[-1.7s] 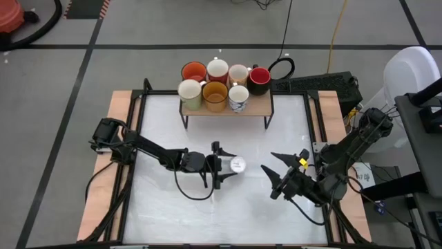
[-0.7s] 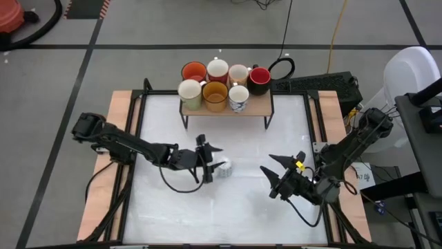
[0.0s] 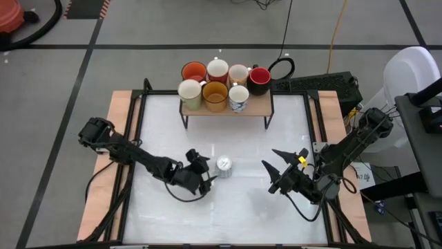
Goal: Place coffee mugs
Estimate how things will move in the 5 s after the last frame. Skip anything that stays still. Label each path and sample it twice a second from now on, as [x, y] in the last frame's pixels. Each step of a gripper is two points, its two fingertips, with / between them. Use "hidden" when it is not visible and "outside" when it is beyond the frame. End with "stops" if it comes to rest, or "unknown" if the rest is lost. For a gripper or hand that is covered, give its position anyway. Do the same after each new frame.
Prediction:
white mug with blue lattice pattern: [224, 167] [224, 167] [224, 167] [225, 164] [226, 161] [227, 159] [229, 157] [232, 163] [235, 169] [234, 171] [237, 164]
robot's left gripper: [211, 159]/[217, 176] [211, 165]/[219, 181] [214, 168]/[219, 175] [216, 169]/[217, 172] [217, 160]/[217, 162] [221, 158]/[220, 158] [222, 158]/[220, 157] [225, 165]/[223, 163] [227, 167]/[226, 165] [229, 166]/[227, 164] [229, 157]/[224, 161]
robot's right gripper: [263, 160]/[272, 150] [263, 161]/[272, 150] [263, 161]/[272, 150] [260, 165]/[268, 153] [256, 163]/[264, 150] [249, 157]/[257, 145] [244, 178]/[245, 164] [248, 173]/[247, 159] [245, 172]/[242, 163] [243, 176]/[243, 176] [243, 170]/[243, 170]

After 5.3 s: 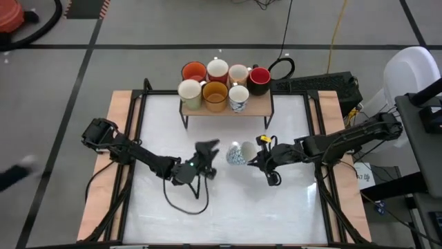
white mug with blue lattice pattern: [240, 154] [252, 132] [259, 115] hidden hidden hidden hidden hidden hidden hidden hidden
robot's left gripper: [220, 142]/[220, 151] [203, 130]/[210, 141] [202, 134]/[210, 146] [206, 139]/[214, 154] [207, 142]/[215, 157] stops
robot's right gripper: [246, 163]/[246, 162] [256, 144]/[256, 144] [261, 127]/[261, 126] [260, 124]/[260, 123] [263, 116]/[263, 116] [262, 109]/[262, 109] [262, 107]/[262, 106] [261, 107]/[261, 106] [260, 108]/[260, 108] [258, 107]/[258, 106] [256, 106]/[256, 100]

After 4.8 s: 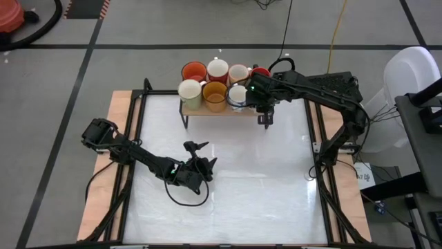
robot's left gripper: [209, 143]/[217, 158] [209, 143]/[217, 158] [209, 143]/[216, 159] [205, 141]/[210, 151] [201, 135]/[202, 138] [190, 129]/[190, 130] [174, 130]/[174, 130] [172, 138]/[172, 139] [174, 141]/[174, 142] [176, 140]/[176, 140] [176, 138]/[176, 138]
robot's right gripper: [256, 107]/[256, 103] [255, 105]/[255, 99] [256, 103]/[257, 95] [253, 113]/[254, 104] [259, 127]/[259, 124] [263, 134]/[263, 134] [261, 138]/[261, 138] [260, 146]/[260, 146] [259, 151]/[259, 151] [262, 150]/[262, 150] [268, 145]/[268, 145]

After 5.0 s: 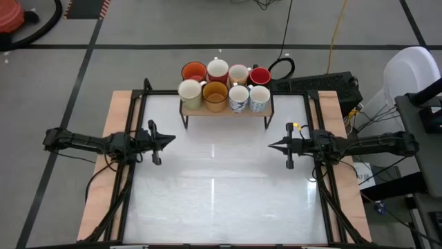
robot's right gripper: [268, 145]/[268, 145] [269, 143]/[269, 143] [272, 144]/[272, 144] [273, 152]/[273, 152] [273, 153]/[273, 153] [274, 156]/[274, 156] [278, 154]/[278, 154] stops

